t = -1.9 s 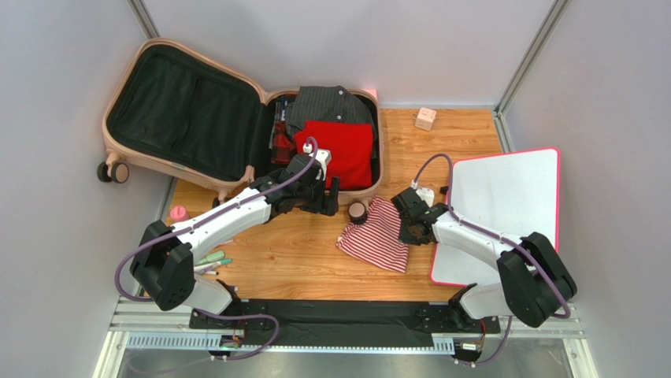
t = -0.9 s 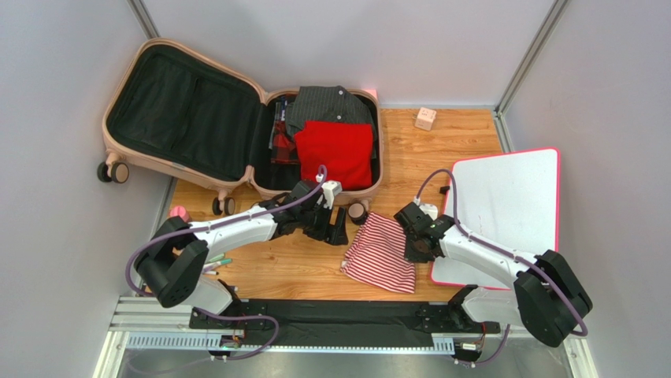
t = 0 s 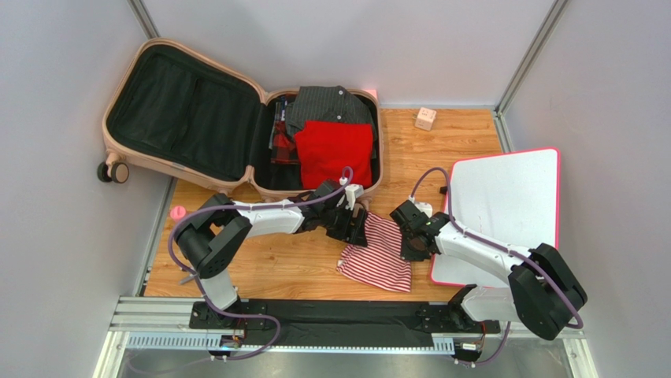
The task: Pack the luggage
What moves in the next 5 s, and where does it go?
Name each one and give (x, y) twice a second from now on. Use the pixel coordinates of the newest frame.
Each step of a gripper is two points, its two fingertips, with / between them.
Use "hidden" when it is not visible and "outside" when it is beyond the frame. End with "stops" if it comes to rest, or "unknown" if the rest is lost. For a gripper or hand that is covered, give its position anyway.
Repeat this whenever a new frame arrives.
red and white striped cloth: (376, 254) (376, 254) (375, 245) (359, 198) (322, 158) (304, 146) (299, 150) stops
robot's left gripper: (351, 239)/(367, 244) (362, 246)/(362, 246) (357, 239)/(357, 239) (337, 196)/(337, 196) (297, 156)/(297, 156) (280, 149)/(280, 149) (270, 144)/(279, 145) (234, 131)/(264, 127) (149, 162)/(181, 144) (112, 172)/(139, 148) (116, 162)/(139, 139)
robot's right gripper: (407, 259)/(407, 259) (407, 259)/(407, 259) (408, 244)/(408, 244) (395, 202)/(395, 202) (344, 148)/(344, 148) (324, 142)/(324, 142) (321, 146)/(324, 146) (312, 137)/(337, 136) (323, 147)/(347, 146) (328, 168)/(351, 167) (335, 174)/(358, 172)

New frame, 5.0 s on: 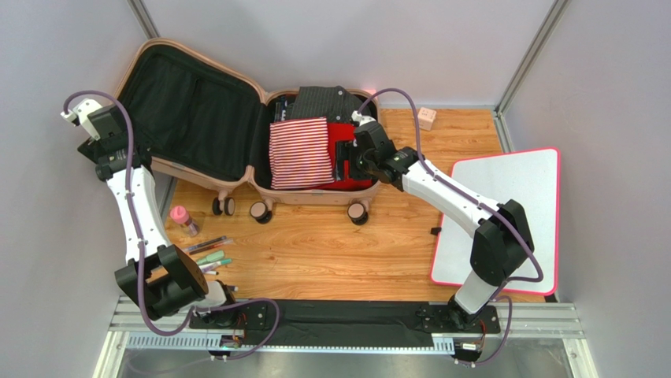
pink hard-shell suitcase: (244, 129) (244, 129) (245, 127) (246, 127) (249, 123) (254, 117) (261, 113) (276, 113) (298, 118) (310, 132) (317, 139)
robot's left gripper: (116, 162)/(139, 139) (121, 153)/(129, 145) (125, 152)/(125, 152) (127, 148)/(127, 148) (134, 139)/(134, 139) (149, 126)/(149, 126) (176, 122)/(176, 122) (216, 120)/(216, 120) (311, 144)/(311, 144) (344, 175)/(344, 175) (361, 202)/(369, 211)
robot's right gripper: (334, 173)/(357, 171) (369, 172)/(393, 173) (374, 177)/(397, 179) (381, 179)/(393, 180) (385, 180)/(386, 180) (385, 180)/(385, 180) (384, 180)/(384, 180) (380, 182)/(381, 182) (369, 183)/(376, 184) (368, 182)/(395, 186) (405, 173)/(435, 181)

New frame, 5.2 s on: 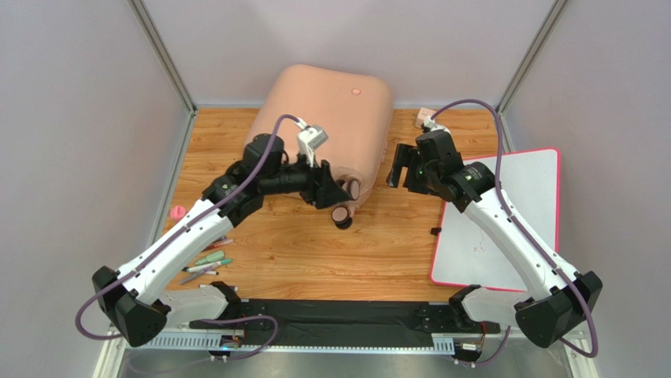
robot's left gripper: (339, 186)/(350, 196) (236, 164)/(256, 163) (222, 177)/(242, 172) (216, 178)/(234, 170) (214, 181)/(231, 172) (228, 184)/(241, 178) (247, 177)/(257, 175) (254, 176)/(263, 177) (256, 179)/(262, 179) (264, 182)/(268, 182) (269, 185)/(269, 185)
robot's right gripper: (389, 179)/(417, 184) (348, 182)/(375, 183) (339, 187)/(367, 186) (331, 194)/(355, 192) (336, 191)/(358, 190) (366, 179)/(387, 181) stops

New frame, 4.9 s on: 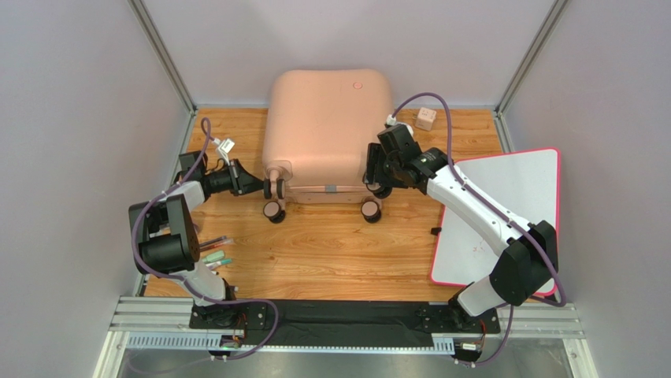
pink hard-shell suitcase: (327, 139) (330, 140) (330, 140) (329, 141) (327, 141) (324, 141) (320, 140) (317, 139) (314, 136) stops
robot's left gripper: (268, 185)/(268, 185) (270, 190)/(270, 190) (272, 194)/(272, 194) (276, 203)/(276, 203) (282, 207)/(282, 207) (288, 210)/(288, 210) (300, 220)/(300, 220) (267, 207)/(273, 207) (270, 210)/(280, 210) (263, 196)/(273, 196) (261, 190)/(271, 190)
robot's right gripper: (367, 178)/(388, 180) (370, 179)/(391, 182) (370, 180)/(391, 182) (369, 180)/(390, 183) (367, 182)/(388, 184) (364, 183)/(386, 186) (348, 183)/(369, 186) (346, 183)/(367, 186) (343, 182)/(364, 184) (338, 180)/(359, 181) (336, 182)/(357, 182)

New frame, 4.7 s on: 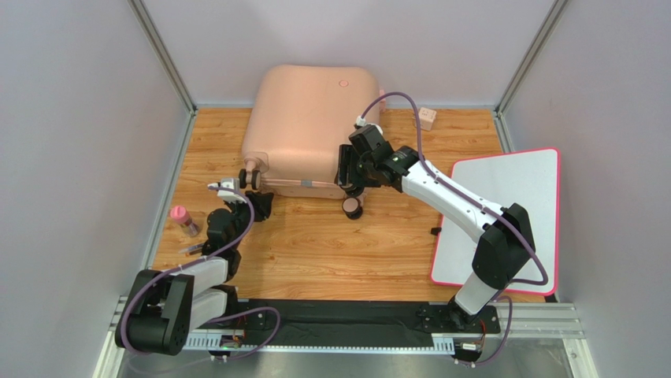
pink hard-shell suitcase: (310, 134) (309, 134) (309, 134) (308, 134) (307, 135) (304, 136) (298, 137) (292, 137) stops
robot's left gripper: (260, 192)/(271, 192) (263, 192)/(272, 191) (266, 186)/(272, 186) (269, 186)/(269, 186) (273, 193)/(273, 193) (263, 190)/(269, 190) (250, 190)/(257, 189) (234, 186)/(248, 184) (236, 192)/(247, 189) (235, 191)/(244, 188) (233, 179)/(241, 177)
robot's right gripper: (337, 181)/(358, 182) (336, 183)/(357, 183) (335, 183)/(356, 182) (335, 183)/(356, 182) (337, 183)/(357, 181) (332, 185)/(353, 183) (321, 191)/(342, 189) (297, 199)/(319, 195) (305, 192)/(326, 188) stops

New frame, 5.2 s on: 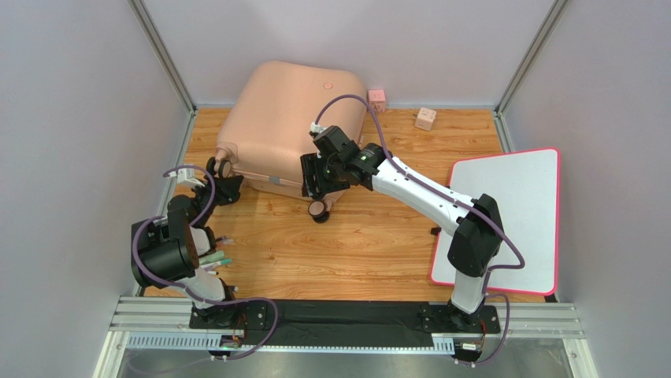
robot's right gripper: (306, 191)/(327, 187) (306, 190)/(326, 186) (306, 190)/(326, 186) (306, 190)/(325, 186) (308, 190)/(326, 186) (310, 187)/(325, 184) (321, 184)/(322, 184) stops

